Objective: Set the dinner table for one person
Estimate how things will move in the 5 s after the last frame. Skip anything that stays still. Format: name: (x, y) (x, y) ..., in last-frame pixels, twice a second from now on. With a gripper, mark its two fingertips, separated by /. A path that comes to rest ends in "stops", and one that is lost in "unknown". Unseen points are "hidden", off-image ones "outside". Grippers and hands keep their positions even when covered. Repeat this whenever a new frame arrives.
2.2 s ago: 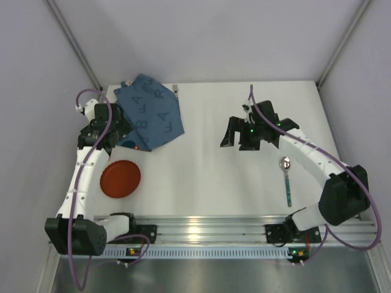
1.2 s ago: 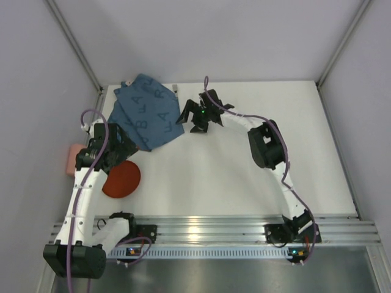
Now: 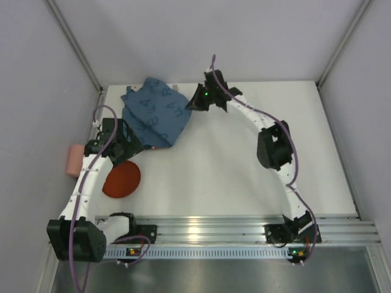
blue lettered placemat: (155, 114) (213, 132) (215, 132) (217, 131) (218, 131) (218, 131) (212, 136) (216, 147) (215, 150) (208, 149) (207, 148)
green-handled spoon: hidden (287, 180) (287, 180) (287, 180) (287, 180) (287, 180) (287, 180) (287, 185) (283, 192) (278, 193) (277, 193)
green-handled fork: (177, 100) (184, 98) stops
robot's left gripper: (121, 162)/(140, 150) (135, 158)/(155, 149) (189, 163)/(208, 164) (196, 162)/(215, 163) (200, 161)/(219, 162) (210, 162)/(210, 162) (187, 167)/(187, 167) (162, 173)/(162, 173) (151, 180)/(151, 180) (131, 165)/(149, 164) (138, 152)/(157, 152)
robot's right gripper: (186, 107)/(187, 107) (218, 142)/(239, 142) (256, 132)/(277, 138) (265, 142)/(285, 149) (265, 131)/(283, 139) (263, 133)/(281, 141) (264, 141)/(264, 141) (289, 155)/(290, 155) (283, 171)/(283, 172) (268, 165)/(287, 176) (271, 171)/(290, 182)

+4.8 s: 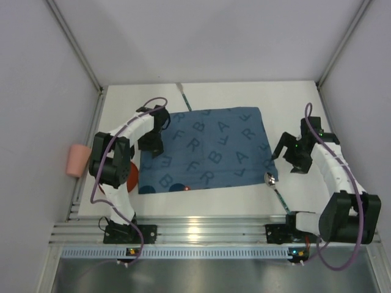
green-handled spoon: (277, 193) (277, 194) (277, 194) (277, 194) (270, 195) (263, 169) (250, 148) (251, 146) stops
robot's left gripper: (132, 158)/(152, 158) (141, 144)/(160, 144) (142, 147)/(161, 145) (137, 141)/(158, 136) (132, 149)/(153, 144) (133, 150)/(154, 143) (136, 150)/(157, 144) (145, 136)/(165, 129) (176, 99)/(192, 91) (183, 102)/(196, 95) (189, 99)/(198, 92)
robot's right gripper: (272, 160)/(291, 171) (269, 173)/(286, 184) (260, 178)/(277, 185) (265, 186)/(282, 191) (267, 189)/(268, 189) (262, 159)/(263, 159) (244, 133)/(244, 133) (243, 139)/(253, 141) (247, 133)/(262, 137) (254, 149)/(268, 153) (257, 150)/(270, 153)

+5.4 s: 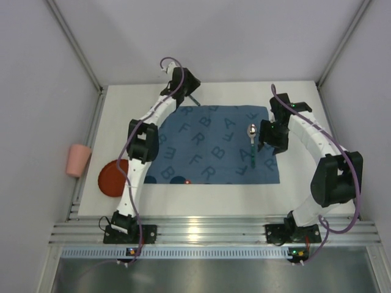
green-handled fork: (188, 95) (188, 95) (163, 97) (138, 100) (137, 100) (137, 100) (138, 102) (140, 106) hidden (160, 153) (160, 153)
robot's left gripper: (193, 88)/(199, 82) (199, 99)/(204, 94) (159, 102)/(165, 94) (150, 83)/(163, 75) (125, 105)/(140, 100) (128, 112)/(141, 108) (136, 109)/(137, 109) (145, 111)/(146, 111) (160, 159)/(160, 159) (162, 163)/(162, 163) (143, 159)/(163, 155)
robot's right gripper: (260, 150)/(273, 153) (261, 153)/(274, 156) (260, 157)/(271, 160) (257, 158)/(268, 161) (255, 163)/(272, 168) (255, 163)/(270, 168) (255, 163)/(270, 167) (254, 157)/(275, 163) (256, 159)/(277, 164) (257, 176)/(279, 181) (258, 179)/(279, 184)

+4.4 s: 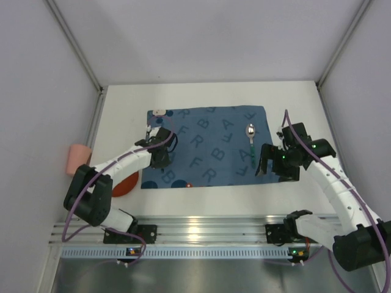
red plate: (119, 178) (119, 178) (119, 178) (114, 179) (140, 159) (178, 138) (192, 143) (206, 147) (215, 151) stops
robot's left gripper: (162, 165)/(162, 165) (150, 160)/(170, 159) (124, 164)/(142, 160) (129, 172)/(133, 171) (131, 169)/(131, 169) (193, 130)/(193, 130) (221, 147)/(221, 147) (214, 147)/(232, 147) (118, 117)/(135, 112) (94, 138)/(108, 135) (82, 146)/(96, 143)
robot's right gripper: (257, 175)/(279, 180) (258, 178)/(279, 184) (257, 181)/(278, 187) (256, 180)/(278, 186) (259, 180)/(281, 186) (265, 171)/(288, 177) (269, 176)/(293, 182) (268, 178)/(291, 184) (259, 173)/(281, 178) (257, 172)/(279, 177) (254, 173)/(277, 176)

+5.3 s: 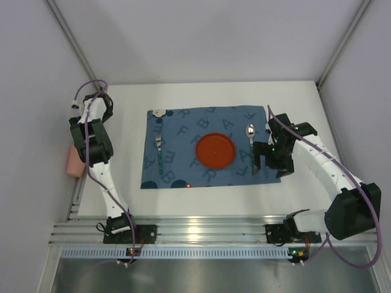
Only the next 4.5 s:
pink cup: (78, 160) (75, 168) (113, 147) (179, 127) (215, 136) (222, 129) (232, 109) (236, 111) stops
robot's left gripper: (75, 147)/(89, 143) (70, 159)/(78, 157) (84, 145)/(84, 145) (178, 114)/(178, 114) (204, 130)/(204, 130) (211, 126)/(212, 126) (171, 121)/(195, 117) (138, 140)/(161, 134) (137, 138)/(159, 133) (137, 137)/(159, 130)
robot's right gripper: (254, 174)/(276, 176) (253, 174)/(276, 176) (251, 160)/(273, 163) (231, 116)/(249, 123) (224, 120)/(241, 129) (226, 135)/(227, 136) (236, 113)/(237, 114) (243, 114)/(246, 114) (232, 109)/(250, 114) (264, 121)/(285, 126)

